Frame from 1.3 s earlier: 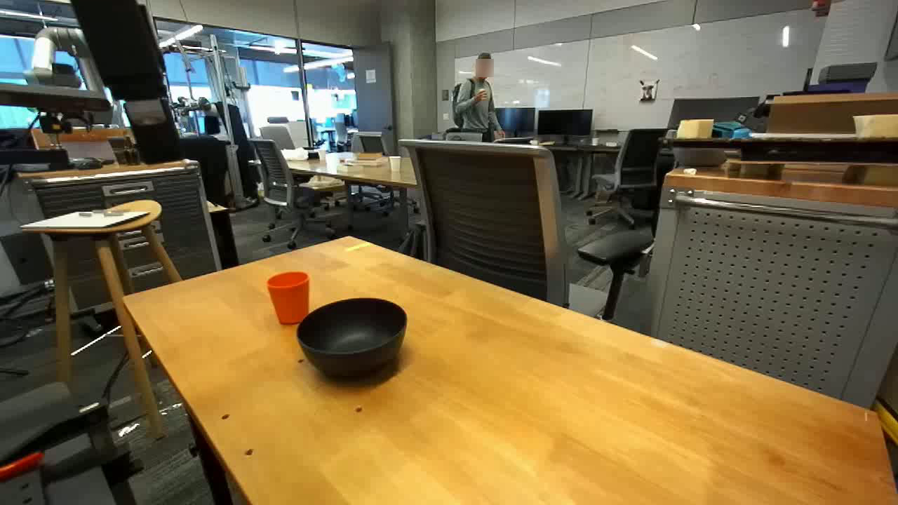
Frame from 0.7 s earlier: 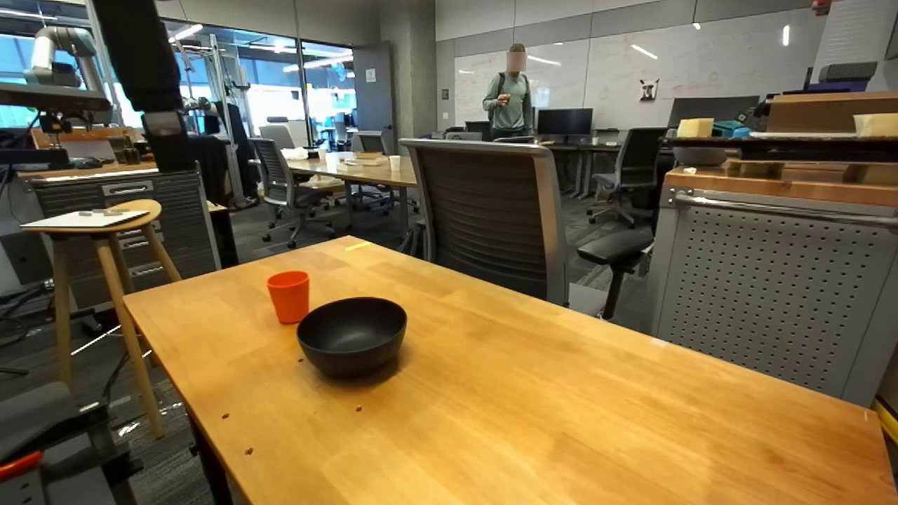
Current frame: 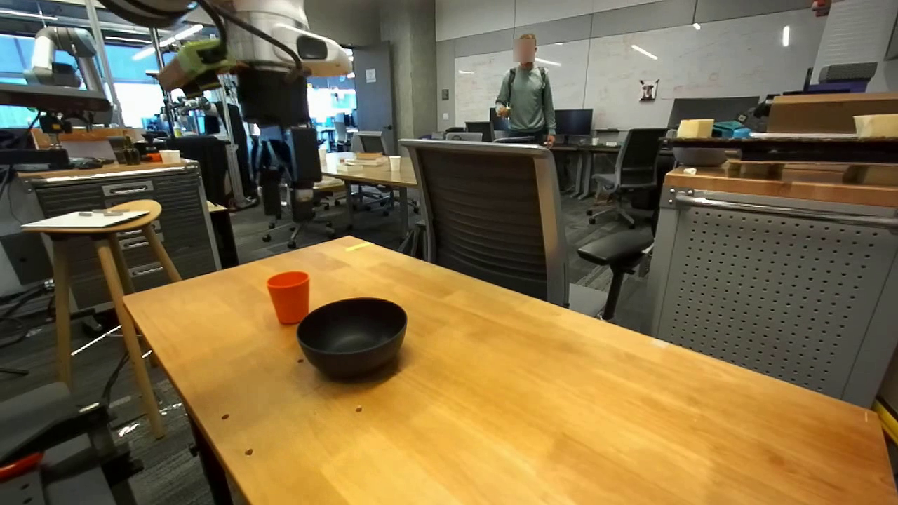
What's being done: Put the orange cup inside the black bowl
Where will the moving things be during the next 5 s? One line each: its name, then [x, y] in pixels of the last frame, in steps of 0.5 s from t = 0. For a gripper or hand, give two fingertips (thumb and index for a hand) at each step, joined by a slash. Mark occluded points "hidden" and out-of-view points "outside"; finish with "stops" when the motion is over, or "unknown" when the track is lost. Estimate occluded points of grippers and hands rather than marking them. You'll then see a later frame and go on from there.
orange cup: [289, 297] [289, 297] [289, 297] [289, 297] [288, 297] [288, 297] [304, 287] [324, 274] [352, 268] [335, 306] [328, 325]
human hand on the left: [505, 108]/[509, 112] outside outside outside outside outside outside [517, 132]/[504, 134] [510, 136]/[495, 137] [518, 135]/[506, 138] [528, 138]/[519, 142]
human hand on the right: [546, 143]/[549, 147] [562, 140]/[564, 145] [578, 136]/[579, 142] [579, 138]/[581, 144] [576, 144]/[578, 150] [573, 151]/[574, 157] [581, 157]/[582, 163] [592, 163]/[593, 170] [598, 170]/[600, 177] [602, 173]/[604, 181] [611, 181]/[611, 191]
gripper: [304, 221]/[275, 216] [348, 248]/[315, 243] [347, 284]/[315, 275] [331, 277]/[300, 266] [325, 279]/[294, 267] [311, 306]/[290, 296] [301, 301]/[298, 300] [333, 274]/[331, 273] [368, 254]/[366, 253] [335, 306]/[333, 304] [331, 336]/[327, 331]

